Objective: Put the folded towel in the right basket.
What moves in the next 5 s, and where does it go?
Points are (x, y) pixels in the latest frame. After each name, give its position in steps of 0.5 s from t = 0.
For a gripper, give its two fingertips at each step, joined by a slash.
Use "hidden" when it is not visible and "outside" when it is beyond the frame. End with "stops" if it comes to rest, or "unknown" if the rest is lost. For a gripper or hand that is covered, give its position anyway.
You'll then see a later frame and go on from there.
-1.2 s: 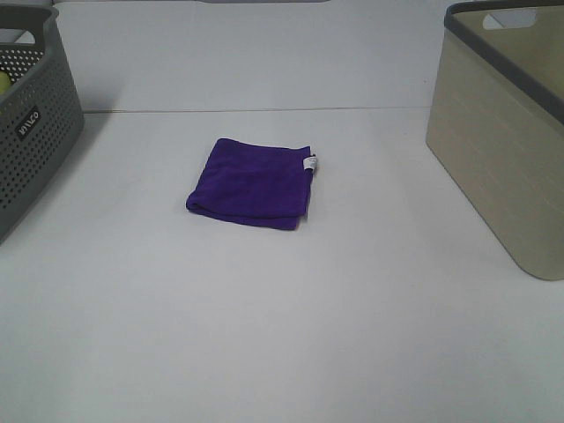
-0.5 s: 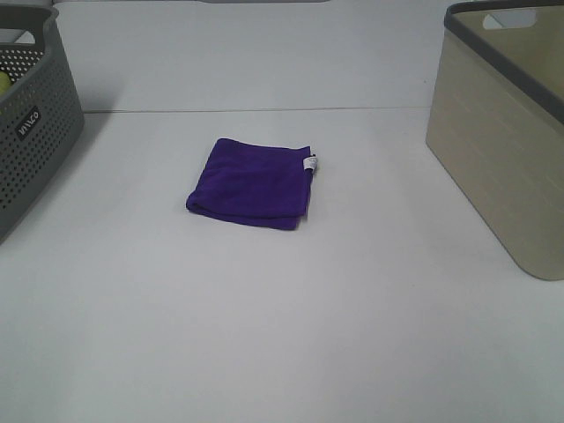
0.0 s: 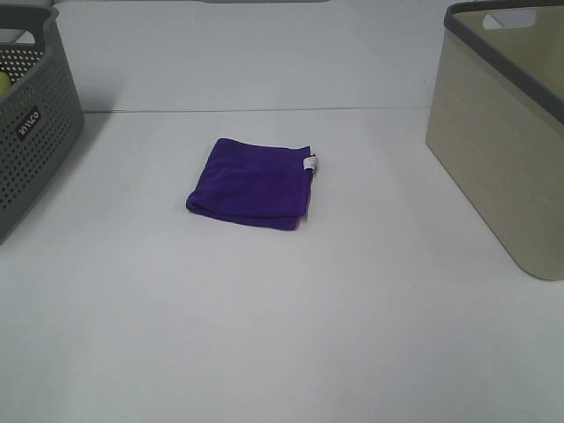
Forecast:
black robot gripper: outside outside outside outside outside outside outside (330, 89)/(412, 123) (290, 125)/(361, 148) (273, 161)/(338, 180) (265, 170)/(326, 191)

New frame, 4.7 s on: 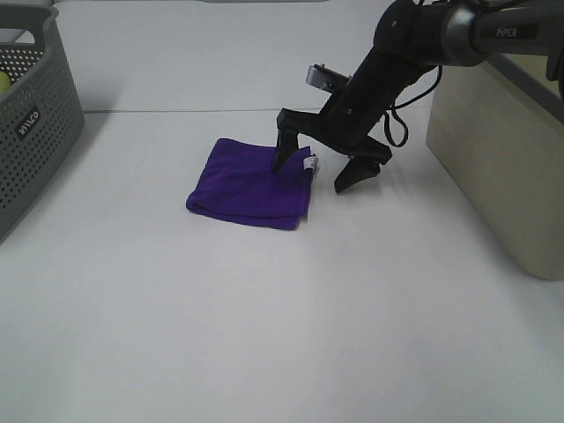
folded purple towel: (253, 183) (248, 184) (182, 190) (223, 144) (300, 48) (464, 20) hidden hidden hidden hidden hidden
black robot gripper: (274, 173)/(337, 191) (258, 170)/(315, 191) (207, 189)/(211, 193) (221, 117)/(226, 121) outside outside outside outside outside outside outside

